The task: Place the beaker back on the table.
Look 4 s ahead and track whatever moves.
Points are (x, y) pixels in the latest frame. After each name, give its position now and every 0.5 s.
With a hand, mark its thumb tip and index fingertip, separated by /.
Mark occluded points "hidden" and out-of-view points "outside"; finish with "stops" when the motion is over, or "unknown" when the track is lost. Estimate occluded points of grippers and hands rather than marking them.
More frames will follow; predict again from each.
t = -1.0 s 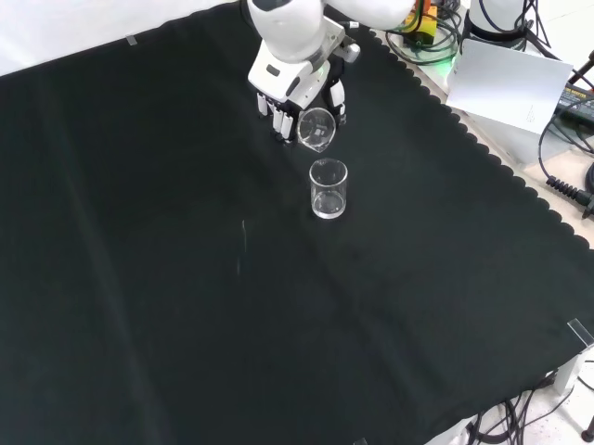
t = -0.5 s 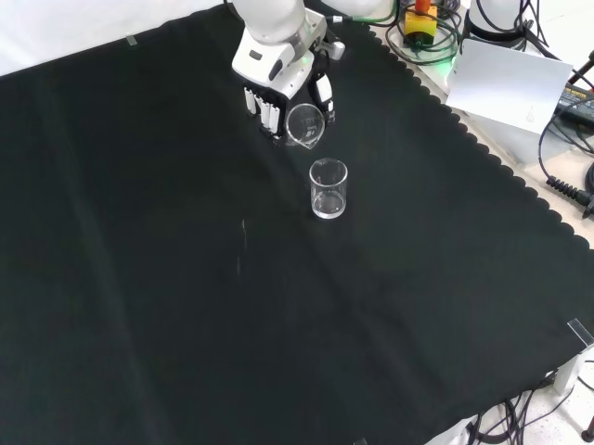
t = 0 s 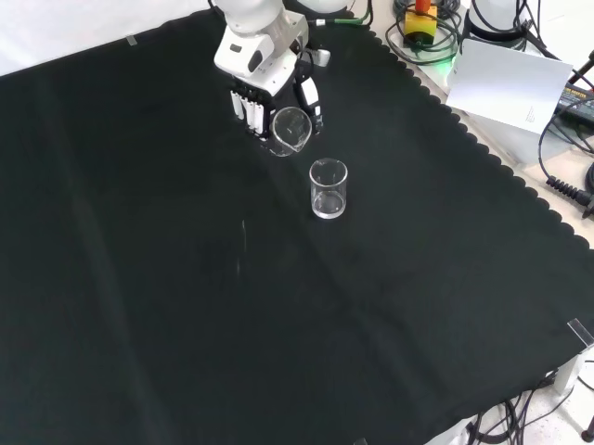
clear glass beaker with spout: (289, 132) (276, 146) (260, 157) (247, 167) (241, 173) (240, 174) (241, 174) (241, 173) (234, 174)
white five-fingered robot hand: (317, 131)/(266, 144) (304, 145)/(251, 155) (288, 156)/(237, 166) (274, 167)/(224, 175) (267, 172)/(218, 179) (266, 172)/(217, 180) (266, 172)/(218, 181) (266, 172)/(219, 180) (258, 170)/(210, 177)

